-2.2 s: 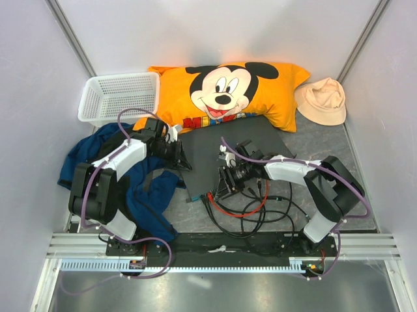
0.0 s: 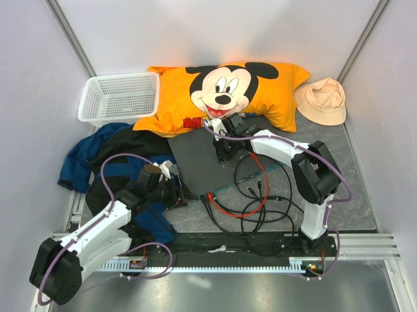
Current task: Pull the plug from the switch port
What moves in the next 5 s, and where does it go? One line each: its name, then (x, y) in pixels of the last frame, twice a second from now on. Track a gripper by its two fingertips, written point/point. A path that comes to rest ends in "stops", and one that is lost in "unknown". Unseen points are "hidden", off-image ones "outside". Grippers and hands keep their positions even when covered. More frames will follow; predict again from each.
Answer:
robot's left gripper: (188, 203)/(197, 198) (195, 206)/(200, 204) (184, 153)/(197, 150) (189, 160)/(196, 157) (191, 161)/(197, 159) (190, 162)/(197, 160) (190, 164)/(196, 162) stops
robot's right gripper: (219, 160)/(219, 160) (218, 161)/(218, 161) (220, 170)/(226, 167) (223, 193)/(228, 193) (217, 196)/(222, 196) (214, 195)/(219, 195) (214, 193)/(218, 194) (214, 194)/(216, 195) (213, 194)/(213, 194) (213, 195)/(213, 195) (221, 200)/(221, 200)

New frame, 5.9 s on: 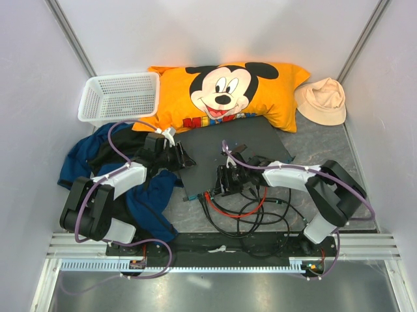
robot's right gripper: (214, 195)/(221, 195) (211, 196)/(218, 196) (209, 194)/(216, 196) (212, 195)/(212, 195) (212, 194)/(213, 195) (212, 193)/(216, 194) (208, 192)/(214, 193) (209, 192)/(213, 193) (209, 193)/(210, 193) (211, 195)/(211, 195) (218, 196)/(218, 196)

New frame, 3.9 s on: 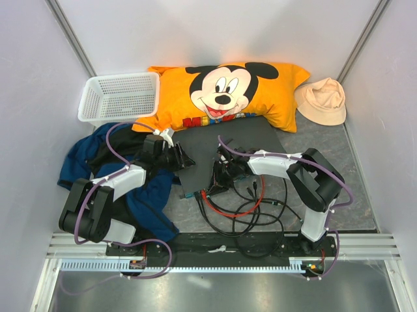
robot's left gripper: (189, 165)/(194, 163) (189, 165)/(194, 163) (189, 164)/(195, 163) (189, 164)/(195, 162) (200, 170)/(200, 170) (201, 182)/(201, 182) (195, 180)/(195, 180) stops
robot's right gripper: (209, 193)/(210, 193) (210, 194)/(211, 194) (214, 196)/(214, 196) (223, 192)/(228, 193) (222, 197)/(228, 194) (215, 202)/(218, 199) (212, 208)/(214, 205) (212, 205)/(216, 202) (212, 198)/(215, 196) (210, 202)/(212, 201) (211, 198)/(214, 196)

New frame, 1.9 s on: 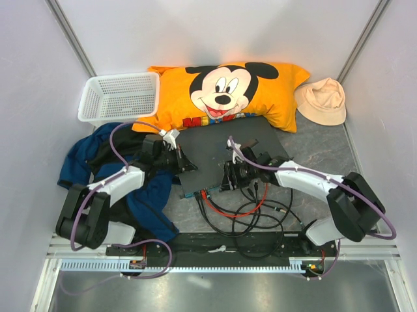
red network cable: (238, 195) (239, 195) (240, 195) (241, 196) (242, 196) (243, 196) (243, 196) (244, 196) stops
robot's left gripper: (197, 168)/(197, 168) (202, 182)/(202, 182) (196, 181)/(196, 181) stops
robot's right gripper: (220, 191)/(227, 189) (216, 204)/(220, 200) (212, 208)/(215, 205) (213, 206)/(215, 203) (214, 198)/(217, 196) (210, 203)/(213, 200) (209, 200)/(214, 198) (211, 198)/(214, 196) (209, 201)/(212, 198) (210, 201)/(212, 200) (213, 201)/(213, 201)

